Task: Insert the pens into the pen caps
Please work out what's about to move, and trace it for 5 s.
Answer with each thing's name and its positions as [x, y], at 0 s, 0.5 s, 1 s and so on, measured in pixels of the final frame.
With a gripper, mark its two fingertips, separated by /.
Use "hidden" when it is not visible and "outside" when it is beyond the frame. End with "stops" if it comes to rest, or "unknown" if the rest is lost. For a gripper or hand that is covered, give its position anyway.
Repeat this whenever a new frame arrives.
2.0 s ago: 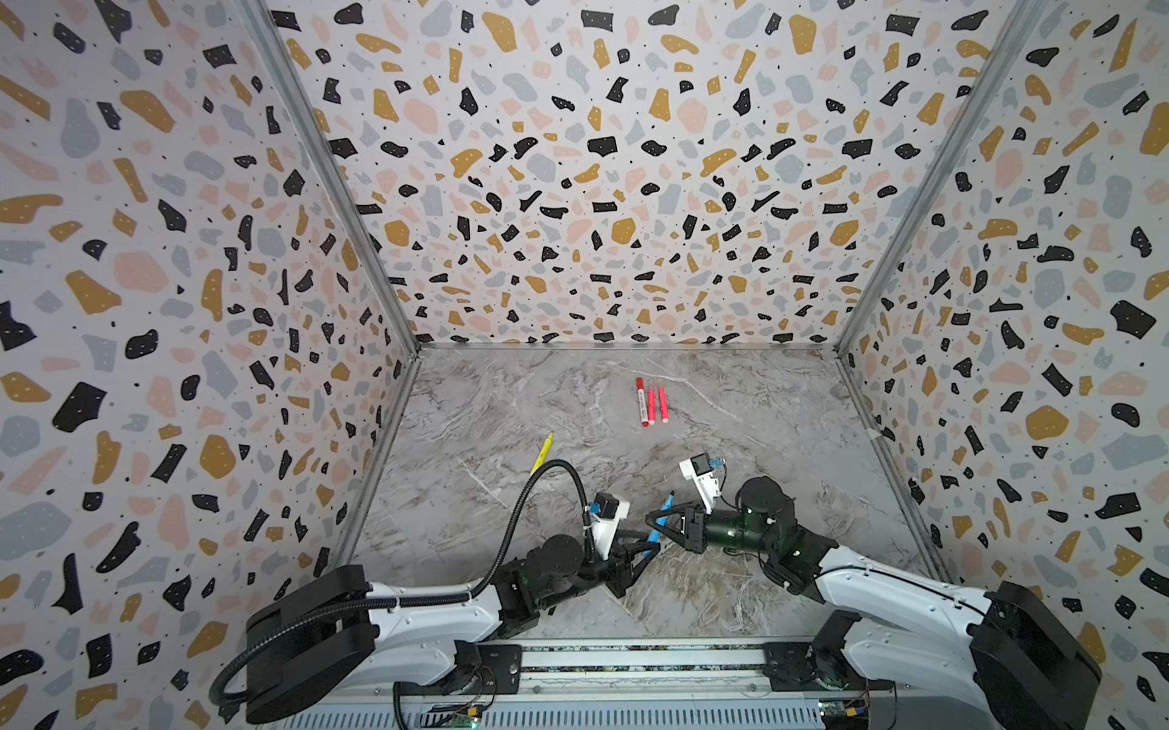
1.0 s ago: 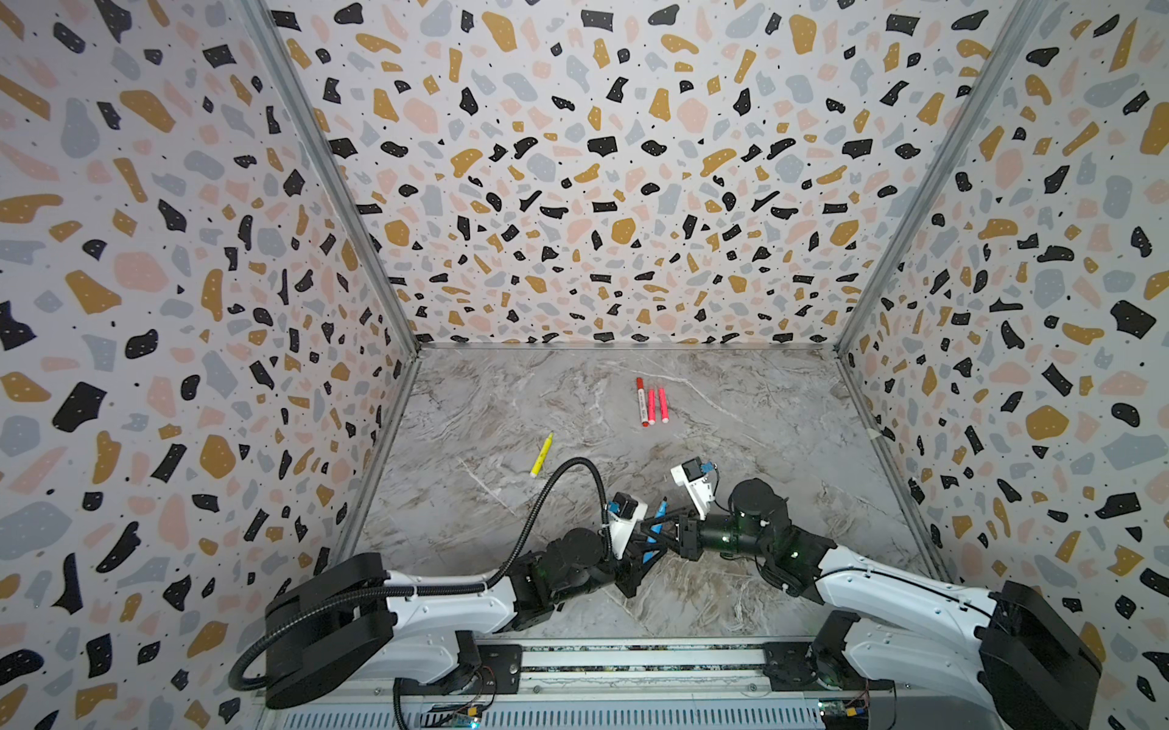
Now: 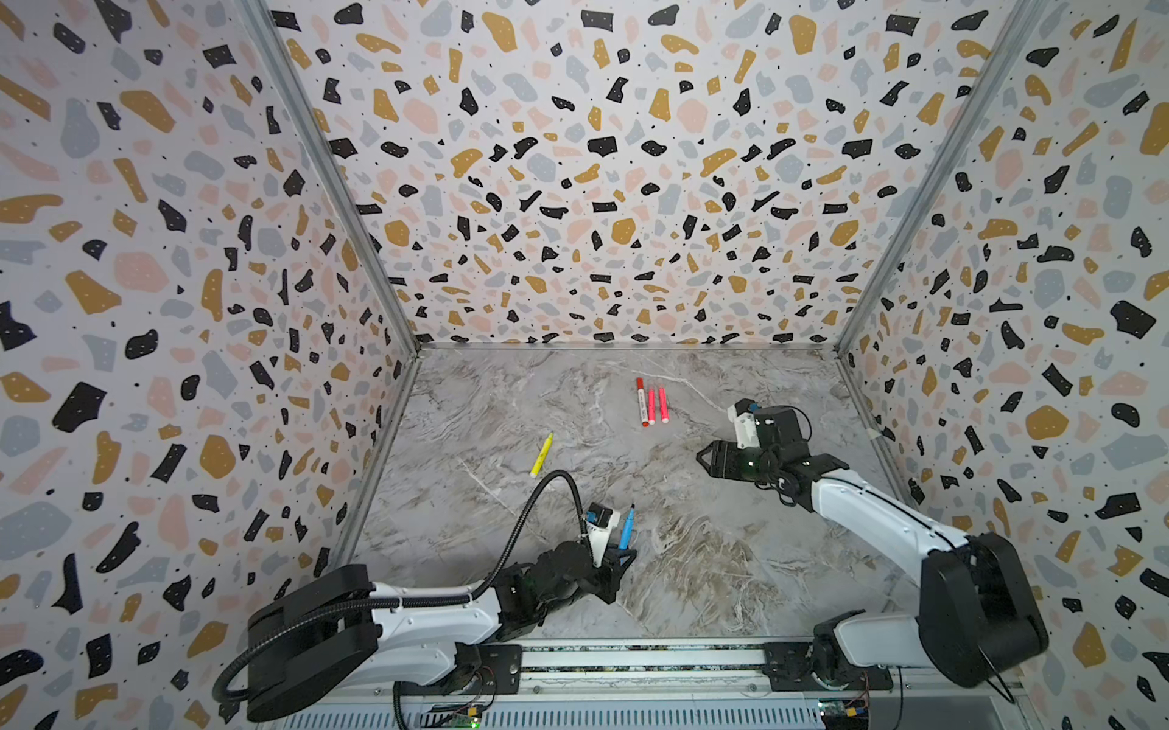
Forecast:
blue pen: [625, 533] [614, 538] [606, 537] [602, 535] [600, 535] [607, 533] [618, 531] [632, 532] stops
clear pen cap: [672, 440] [672, 440] [672, 440] [672, 440] [672, 440] [665, 448] [655, 460] [651, 469] [646, 481] [645, 490] [646, 497]
robot's left gripper: [631, 550]/[635, 552] [620, 557]/[624, 559] [614, 555]/[618, 556] [611, 553]/[614, 554] [608, 554]/[612, 556] [607, 551]/[611, 553] [623, 547]/[627, 549] [642, 549]/[646, 552] stops
robot's right gripper: [697, 453]/[720, 457] [682, 436]/[704, 442] [674, 427]/[696, 434] [671, 428]/[688, 431] [681, 430]/[686, 430] [672, 440]/[676, 440] [658, 458]/[660, 458] [655, 470]/[657, 469] [643, 475]/[644, 475] [642, 487]/[643, 487] [647, 498]/[648, 497]

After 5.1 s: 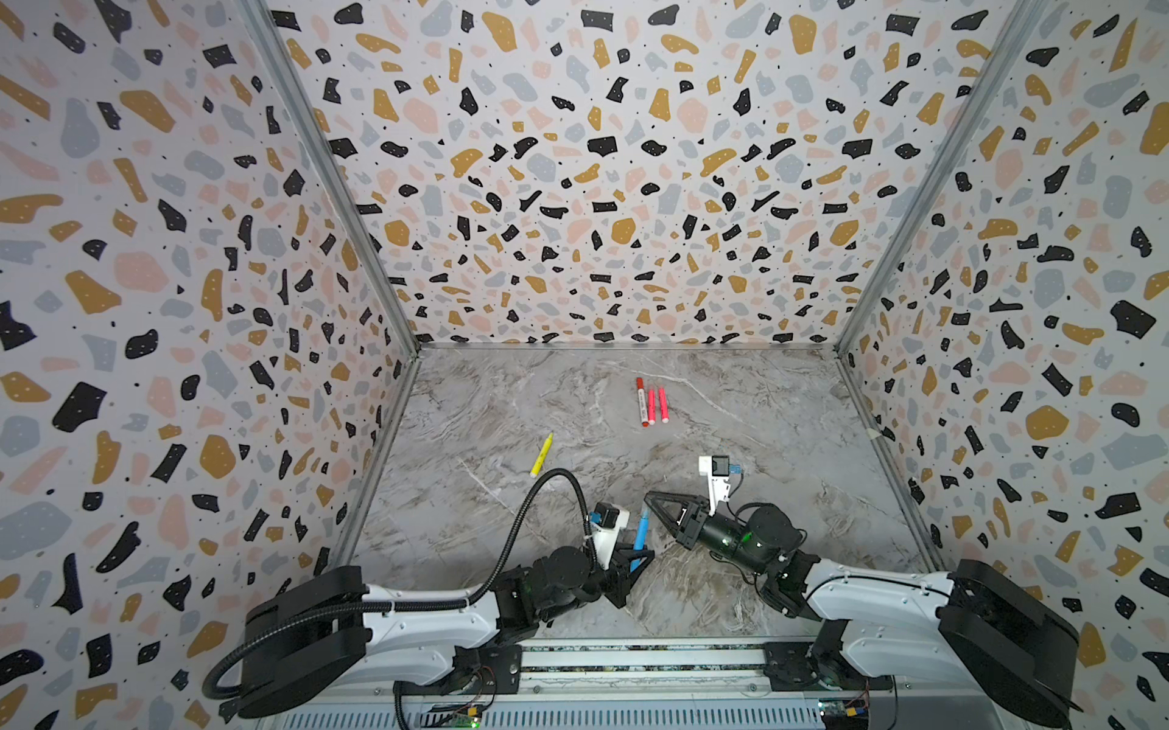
blue pen: [641, 535] [639, 531] [638, 525] [619, 517] [590, 506] [590, 511] [597, 515] [598, 520] stops
clear pen cap: [647, 498] [645, 502] [644, 498] [622, 489] [590, 477] [592, 480] [599, 486] [600, 491] stops
robot's left gripper: [648, 549]/[651, 551] [648, 547]/[651, 550] [648, 541]/[651, 544] [628, 525]/[632, 528] [602, 516]/[606, 518] [602, 522]/[606, 524] [608, 527]/[612, 530] [608, 533]/[612, 535] stops
robot's right gripper: [647, 499]/[648, 498] [647, 510]/[649, 507] [654, 512]/[662, 503] [675, 503]/[691, 499] [696, 502]/[714, 498] [666, 488]/[682, 477] [645, 490]/[658, 477] [632, 478]/[645, 466] [625, 477]/[638, 465] [604, 488]/[615, 475] [587, 488]/[597, 477]

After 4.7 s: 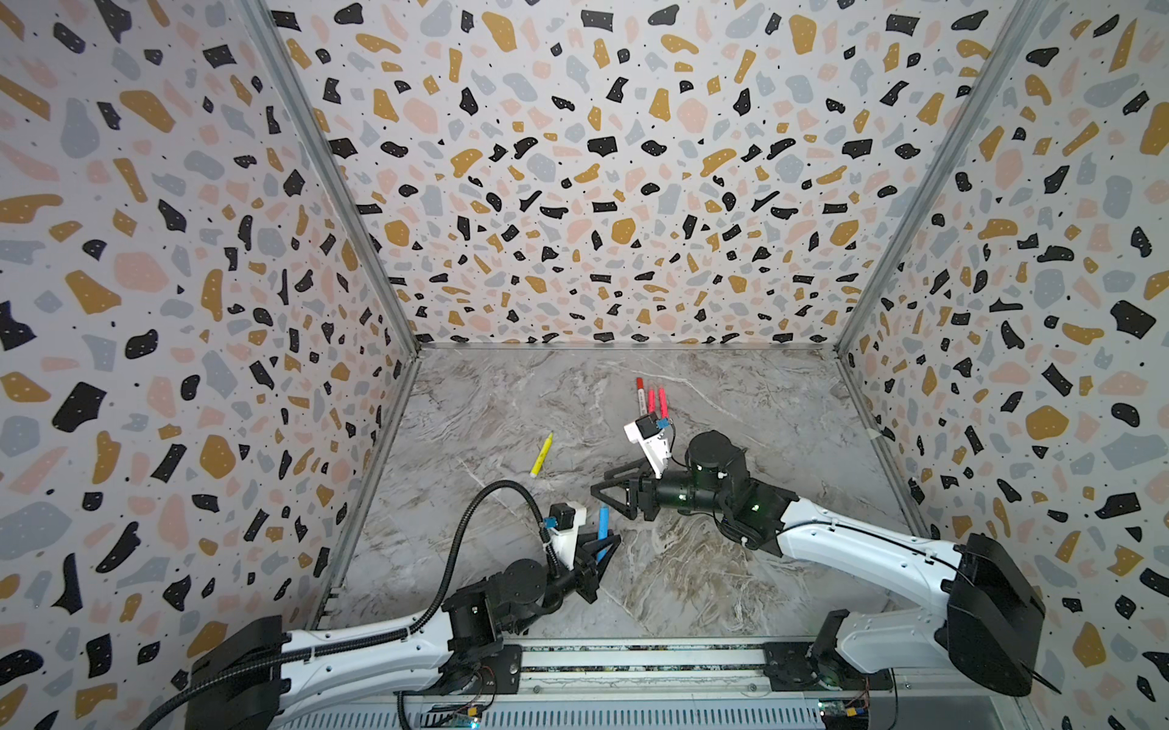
blue pen: [603, 524] [603, 524] [601, 531] [600, 537] [595, 542] [588, 545] [583, 547] [581, 546] [594, 535] [605, 521] [611, 514]
clear pen cap: [606, 495] [606, 495] [606, 501] [605, 508] [600, 513] [593, 517] [590, 520] [590, 520] [602, 508] [608, 493] [611, 485]
robot's left gripper: [614, 535]/[618, 537] [614, 535]/[618, 537] [613, 534]/[617, 537] [611, 544]/[615, 547] [605, 551]/[609, 553] [600, 548]/[603, 551] [593, 553]/[597, 556] [591, 547]/[595, 550] [595, 548]/[599, 551] [614, 514]/[618, 517] [628, 523]/[631, 527]
robot's right gripper: [594, 488]/[605, 476] [584, 485]/[593, 477] [583, 488]/[585, 485] [586, 499]/[589, 496] [578, 510]/[580, 507] [572, 509]/[575, 506] [570, 520]/[572, 517] [570, 515]/[573, 513] [578, 511]/[580, 509] [631, 500]/[646, 485] [634, 538]/[644, 522]

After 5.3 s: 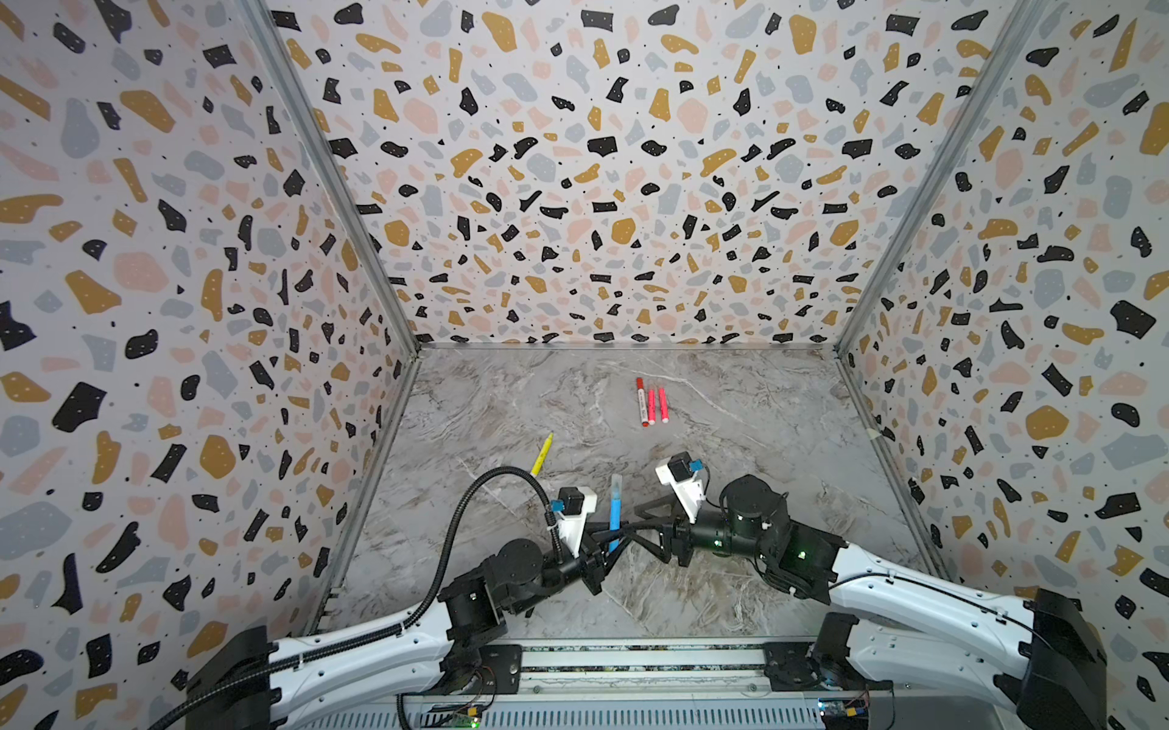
blue pen: [616, 516] [614, 515] [621, 489] [632, 445] [634, 430] [637, 415] stops
clear pen cap: [616, 487] [616, 487] [623, 456] hidden hidden hidden hidden hidden hidden hidden hidden
robot's left gripper: [629, 527]/[632, 530] [630, 528]/[633, 531] [601, 515]/[623, 525] [574, 515]/[598, 520] [567, 517]/[590, 521] [566, 519]/[589, 522] [564, 519]/[588, 523] [561, 521]/[584, 524] [559, 520]/[583, 524] [559, 519]/[584, 523] [546, 491]/[576, 490]
robot's right gripper: [625, 528]/[634, 512] [608, 519]/[612, 513] [616, 482]/[619, 480] [607, 430]/[612, 429] [605, 410]/[609, 409] [627, 405]/[637, 404] [606, 399]/[619, 396] [602, 419]/[615, 416] [617, 407]/[631, 406] [604, 404]/[622, 402] [618, 391]/[638, 386]

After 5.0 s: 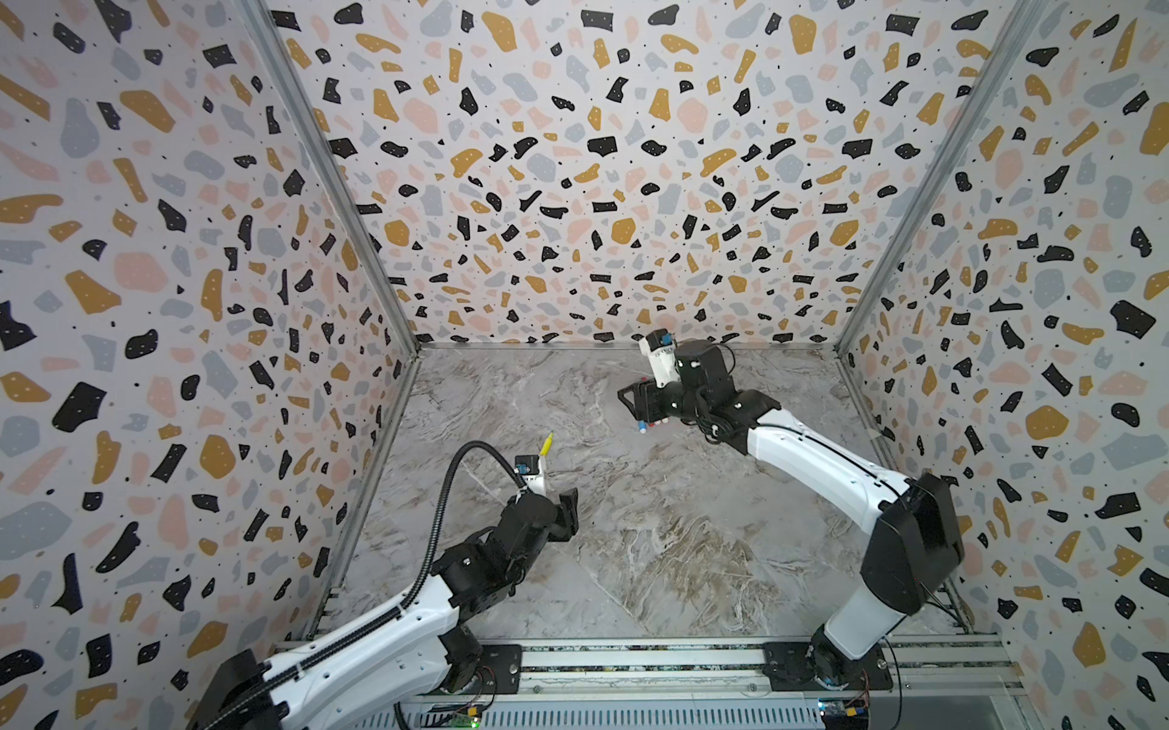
yellow pen: [541, 454] [541, 454] hidden hidden hidden [625, 495] [642, 510] stops
robot's left gripper: [546, 491]/[576, 490] [525, 464]/[551, 459] [529, 454]/[551, 451] [540, 456]/[552, 456] [571, 474]/[573, 474] [622, 503]/[624, 504] [639, 519]/[641, 520] [639, 520]/[645, 524] [640, 523]/[650, 528] [646, 527]/[652, 531] [648, 528]/[651, 530]
robot's right gripper: [618, 391]/[638, 386] [645, 490]/[662, 483] [648, 515]/[663, 506] [654, 519]/[669, 511] [660, 514]/[676, 507] [649, 514]/[660, 508] [641, 505]/[649, 500] [638, 502]/[640, 500] stops

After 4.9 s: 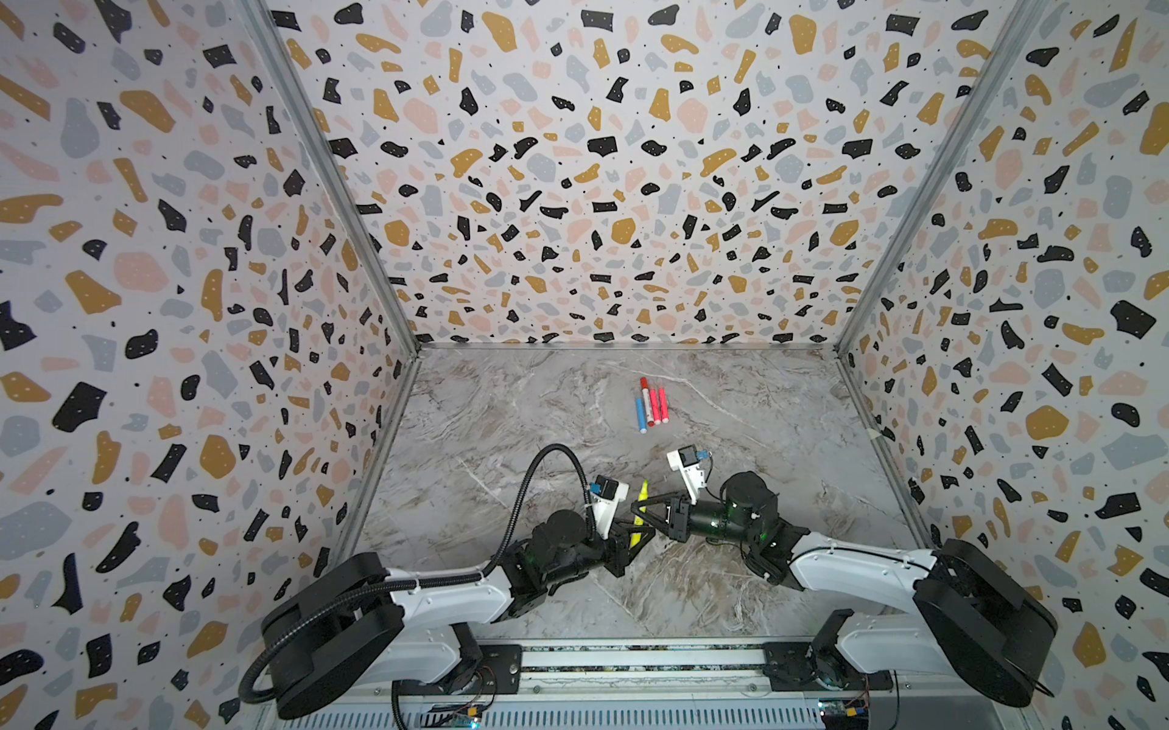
yellow pen: [639, 515] [632, 513] [621, 529] [605, 529] [601, 531] stops
robot's left gripper: [649, 528]/[652, 530] [642, 528]/[646, 530] [629, 545]/[633, 547] [614, 543]/[618, 545] [611, 545]/[615, 547] stops
robot's right gripper: [633, 506]/[635, 504] [652, 486]/[662, 482] [705, 422]/[729, 429] [696, 418]/[719, 424] [690, 435]/[712, 439] [675, 432]/[697, 435] [680, 424]/[702, 426] [688, 436]/[711, 438] [689, 442]/[711, 444] [697, 434]/[717, 434] [697, 445]/[710, 444]

